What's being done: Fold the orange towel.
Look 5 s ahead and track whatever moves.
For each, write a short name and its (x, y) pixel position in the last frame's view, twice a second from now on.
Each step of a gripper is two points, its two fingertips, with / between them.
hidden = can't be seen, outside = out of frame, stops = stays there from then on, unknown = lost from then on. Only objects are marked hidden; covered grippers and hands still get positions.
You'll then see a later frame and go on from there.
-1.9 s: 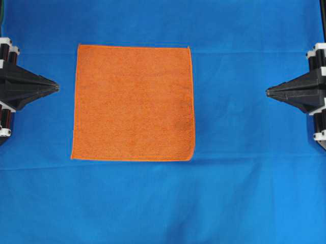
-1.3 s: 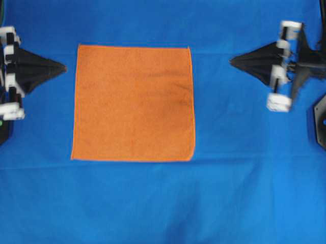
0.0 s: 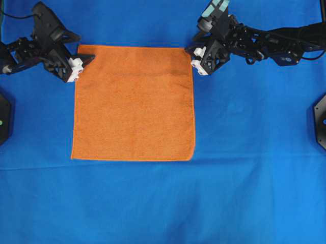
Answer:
orange towel: (133, 104) (134, 103) (135, 103) (135, 107) (133, 118) (132, 128) (133, 130) stops
robot's left gripper: (80, 37)/(96, 58) (88, 49)/(89, 51) (91, 45)/(93, 46) (87, 49)/(88, 51) (85, 85)/(85, 87) (77, 134)/(77, 136) (78, 150)/(78, 152) (79, 149)/(78, 163) (83, 130)/(82, 156) (85, 91)/(88, 115) (79, 96)/(82, 116)
robot's right gripper: (183, 54)/(196, 35) (184, 54)/(189, 47) (187, 53)/(192, 46) (188, 49)/(192, 42) (183, 87)/(185, 78) (186, 138)/(187, 128) (188, 152)/(189, 142) (187, 156)/(188, 144) (185, 145)/(190, 118) (183, 113)/(192, 88) (182, 114)/(191, 90)

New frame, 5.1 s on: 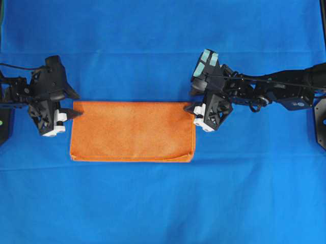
orange towel: (133, 132) (133, 131) (133, 131) (139, 115) (145, 108) (176, 89) (183, 87) (193, 86) (203, 89) (206, 93) (192, 96)
robot's left gripper: (80, 97)/(82, 114) (81, 105)/(81, 108) (82, 103)/(82, 106) (80, 105)/(80, 108) (84, 110)/(84, 113) (135, 130)/(135, 134) (186, 140)/(186, 144) (207, 143)/(207, 146) (246, 147)/(245, 150) (210, 150)/(209, 153) (171, 153)/(171, 156)
robot's right gripper: (182, 114)/(191, 90) (185, 111)/(188, 103) (185, 111)/(188, 103) (189, 103)/(191, 93) (191, 90)/(194, 81) (201, 38)/(206, 31) (182, 15)/(186, 7) (186, 18)/(191, 9) (214, 21)/(219, 12) (192, 28)/(196, 19) (169, 31)/(173, 22)

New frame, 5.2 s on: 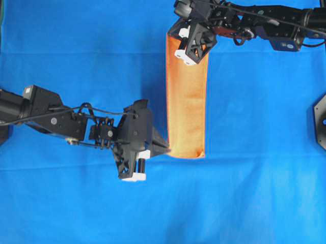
orange towel: (186, 97) (179, 108) (175, 115) (175, 115) (175, 115) (175, 115) (175, 115) (176, 113) (175, 112) (175, 106) (176, 98)
robot's left gripper: (170, 153)/(170, 156) (165, 153)/(162, 178) (130, 145)/(126, 168) (95, 107)/(91, 133) (84, 92)/(82, 116) (105, 58)/(110, 86) (139, 43)/(150, 70) (144, 40)/(156, 62) (152, 57)/(153, 59) (151, 50)/(152, 52) (153, 30)/(154, 33)
robot's right gripper: (168, 32)/(173, 23) (168, 38)/(180, 14) (182, 35)/(195, 9) (221, 79)/(228, 49) (227, 93)/(232, 63) (208, 62)/(220, 36) (196, 63)/(211, 41) (194, 67)/(207, 48) (195, 69)/(200, 62) (197, 58)/(202, 51) (200, 39)/(206, 32)

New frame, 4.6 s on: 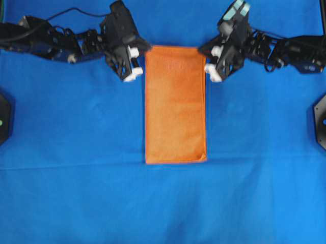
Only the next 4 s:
orange towel: (175, 105) (176, 95) (176, 97) (176, 112) (176, 116) (176, 120) stops
robot's left gripper: (151, 44)/(152, 46) (152, 29)/(153, 32) (153, 38)/(154, 40) (149, 96)/(149, 99) (148, 129)/(148, 132) (148, 134)/(148, 141) (144, 122)/(141, 148) (100, 104)/(95, 135) (51, 88)/(47, 120)
robot's right gripper: (199, 51)/(204, 44) (200, 38)/(205, 31) (203, 44)/(208, 36) (203, 95)/(206, 85) (203, 127)/(205, 118) (202, 132)/(204, 123) (198, 141)/(203, 114) (231, 129)/(230, 94) (268, 108)/(270, 73)

